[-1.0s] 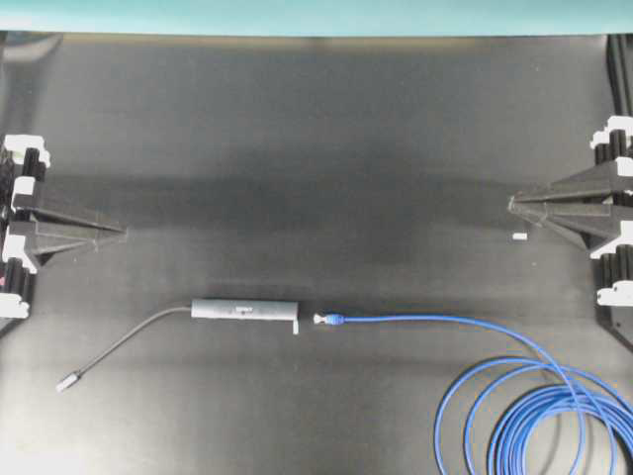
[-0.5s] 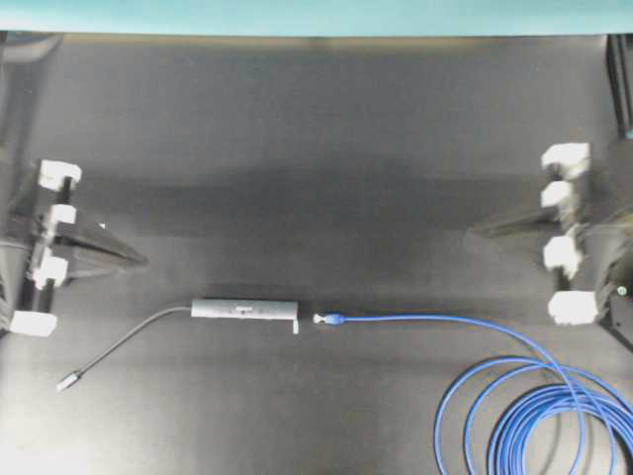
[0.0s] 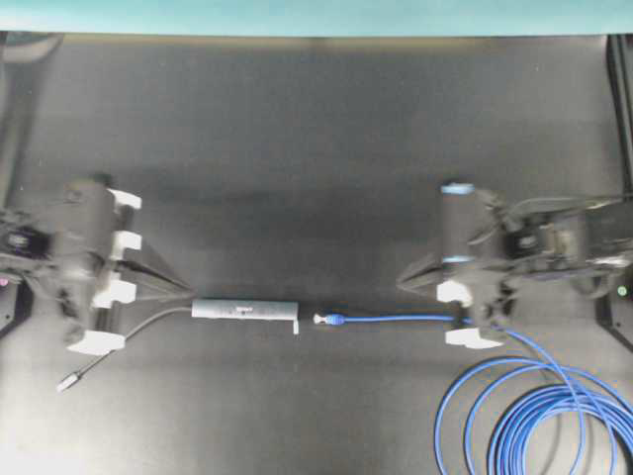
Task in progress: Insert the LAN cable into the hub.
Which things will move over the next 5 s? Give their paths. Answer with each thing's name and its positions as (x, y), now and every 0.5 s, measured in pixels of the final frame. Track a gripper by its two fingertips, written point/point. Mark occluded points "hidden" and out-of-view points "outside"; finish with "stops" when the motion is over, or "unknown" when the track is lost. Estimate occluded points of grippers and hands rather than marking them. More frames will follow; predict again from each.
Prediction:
robot's left gripper: (204, 282)/(203, 288) (241, 280)/(237, 314) (248, 275)/(243, 326) (246, 283)/(242, 330) (255, 289)/(252, 331) (258, 298)/(256, 319) (249, 279)/(248, 302) (252, 291)/(251, 315) (251, 292)/(250, 316) (254, 291)/(253, 315) (259, 291)/(257, 316)
robot's right gripper: (397, 282)/(397, 272) (385, 317)/(382, 252) (374, 319)/(370, 252) (376, 325)/(371, 258) (379, 328)/(376, 262) (384, 331)/(380, 265) (359, 341)/(356, 280) (335, 345)/(334, 291) (335, 325)/(336, 311) (328, 319)/(328, 304) (315, 319)/(316, 304)

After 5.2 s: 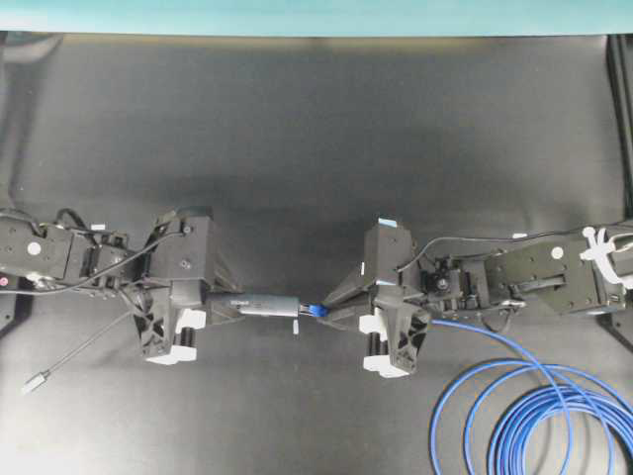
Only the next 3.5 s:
silver USB hub: (241, 304) (249, 306) (255, 309) (255, 311) (251, 304) (245, 295) stops
robot's left gripper: (260, 290)/(258, 314) (272, 292)/(270, 317) (282, 293)/(279, 318) (283, 294)/(280, 319) (273, 290)/(271, 314) (269, 281)/(268, 304) (263, 269)/(261, 326) (222, 257)/(216, 319)
robot's right gripper: (315, 319)/(316, 304) (316, 324)/(316, 309) (317, 328)/(317, 312) (315, 328)/(315, 313) (320, 340)/(321, 300) (330, 351)/(330, 290) (392, 335)/(392, 274) (405, 330)/(404, 268)

